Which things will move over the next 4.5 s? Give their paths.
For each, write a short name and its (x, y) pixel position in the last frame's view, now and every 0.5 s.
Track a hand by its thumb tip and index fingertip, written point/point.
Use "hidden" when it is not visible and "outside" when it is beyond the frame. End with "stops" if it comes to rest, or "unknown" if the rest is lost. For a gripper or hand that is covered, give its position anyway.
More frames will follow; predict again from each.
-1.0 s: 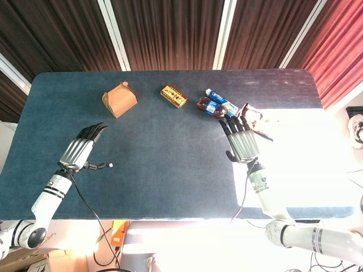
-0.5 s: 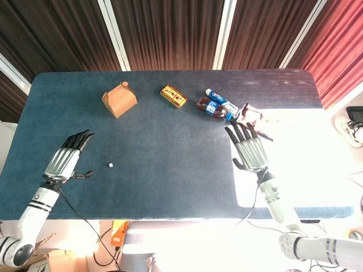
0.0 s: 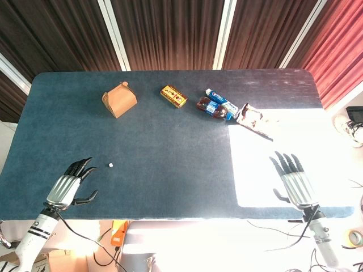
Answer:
left robot hand: (97, 190)/(98, 168) (105, 180)/(109, 165) (107, 175)/(109, 164) (110, 176)/(111, 164) (111, 177)/(112, 164) (110, 178)/(112, 164) (109, 177)/(110, 164) (107, 178)/(110, 164) (108, 182)/(110, 166) (106, 186)/(110, 166)

